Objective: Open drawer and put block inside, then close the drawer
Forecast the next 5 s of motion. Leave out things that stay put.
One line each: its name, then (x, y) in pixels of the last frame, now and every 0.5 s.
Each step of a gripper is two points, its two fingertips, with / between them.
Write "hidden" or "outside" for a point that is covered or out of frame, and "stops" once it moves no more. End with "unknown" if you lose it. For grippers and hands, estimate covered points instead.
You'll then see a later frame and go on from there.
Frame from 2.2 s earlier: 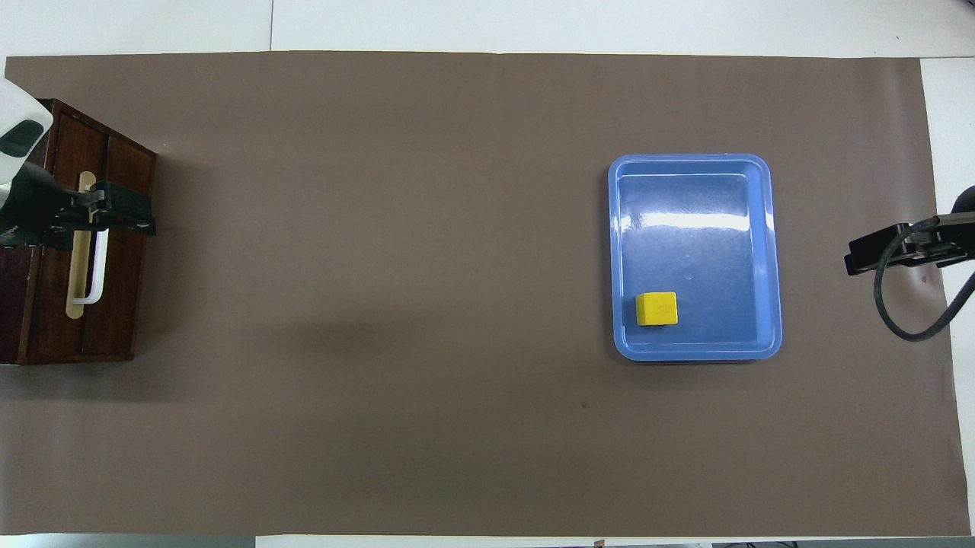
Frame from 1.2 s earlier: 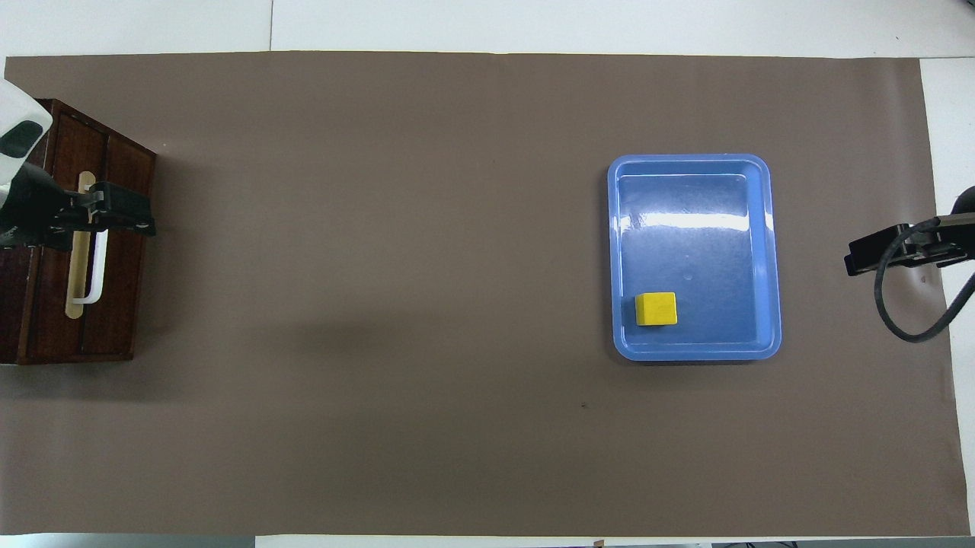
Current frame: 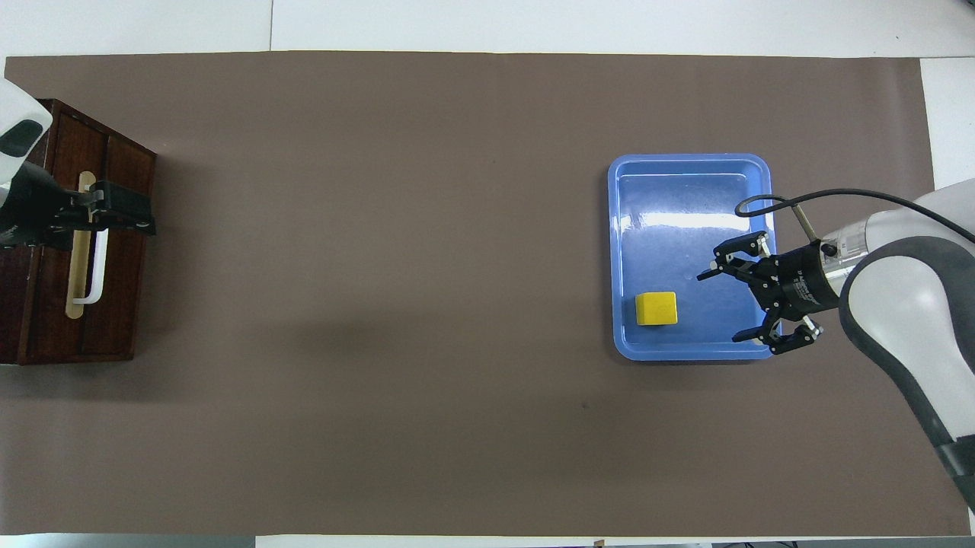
yellow block: (657, 309) (657, 309) (657, 309) (657, 309) (657, 309) (657, 309) (657, 308) (656, 289) (637, 253) (557, 249) (497, 253)
wooden drawer with white handle: (30, 237) (30, 237) (30, 237) (30, 237) (30, 237) (44, 237) (88, 236) (120, 236) stops
robot's left gripper: (146, 224)/(68, 239) (147, 224)/(69, 238) (110, 188)/(25, 199) (152, 189)/(75, 184) (153, 211)/(81, 203) (171, 219)/(102, 214) (269, 214)/(204, 214) (271, 210)/(205, 214) (257, 192)/(188, 220) (331, 179)/(300, 246) (408, 190)/(407, 260)
robot's right gripper: (734, 333)/(701, 277) (694, 327)/(679, 270) (682, 324)/(668, 270) (678, 327)/(662, 274) (675, 334)/(659, 281) (675, 337)/(658, 285) (667, 326)/(657, 295) (670, 305)/(660, 273) (658, 266)/(646, 229) (569, 267)/(558, 227) (502, 275)/(496, 234)

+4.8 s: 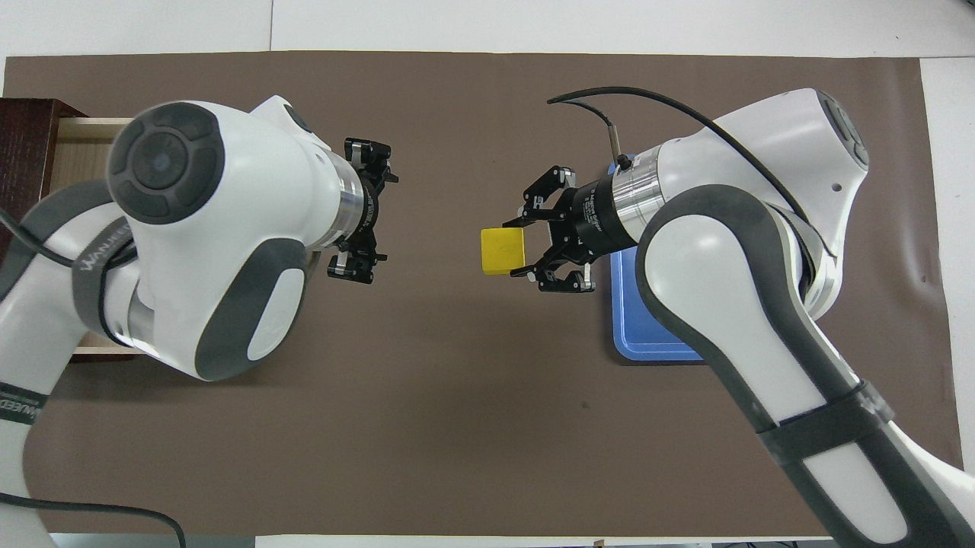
yellow block: (503, 251) (485, 257) (483, 256) (485, 254) (485, 253) (448, 242) (245, 205) (136, 216) (131, 241) (134, 248) hidden
robot's left gripper: (389, 179)/(379, 250) (432, 196)/(438, 265) (460, 215)/(466, 284) (466, 228)/(471, 278) (469, 234)/(473, 275) (446, 226)/(449, 266) (211, 181)/(211, 223) (100, 196)/(103, 235) (129, 227)/(131, 265) (149, 180)/(142, 249) (210, 203)/(198, 264)
robot's right gripper: (515, 271)/(508, 229) (497, 277)/(491, 236) (493, 276)/(488, 235) (495, 275)/(490, 234) (496, 275)/(491, 233) (504, 285)/(497, 215) (568, 276)/(550, 205) (706, 288)/(653, 234) (850, 266)/(775, 258) (903, 247)/(822, 261) (908, 239)/(828, 252)

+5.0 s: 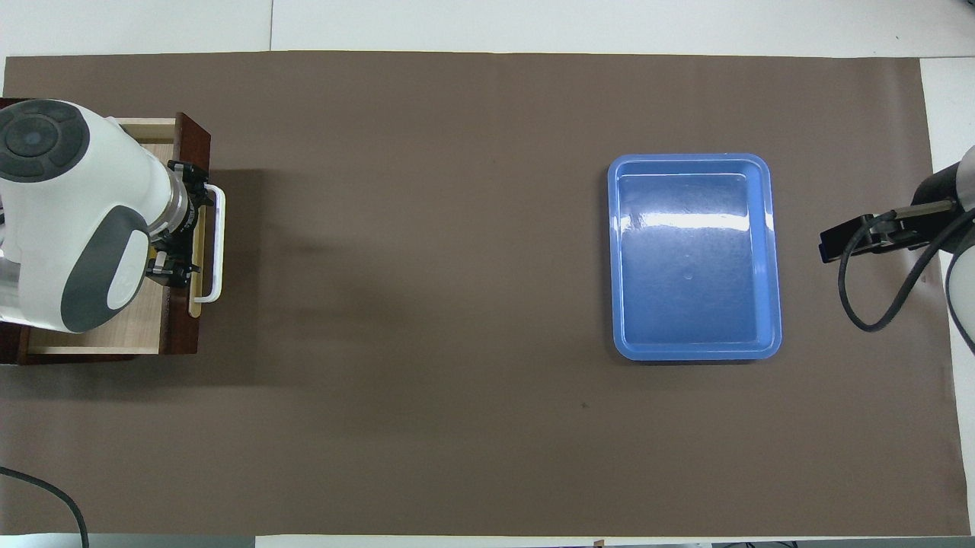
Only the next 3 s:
wooden drawer with white handle: (120, 236) (87, 237) (33, 237) stops
robot's left gripper: (207, 203)/(195, 264) (138, 198)/(121, 259) (82, 196)/(62, 257) (106, 192)/(81, 252) (129, 208)/(61, 254) (142, 237)/(62, 258) (143, 245)/(59, 261)

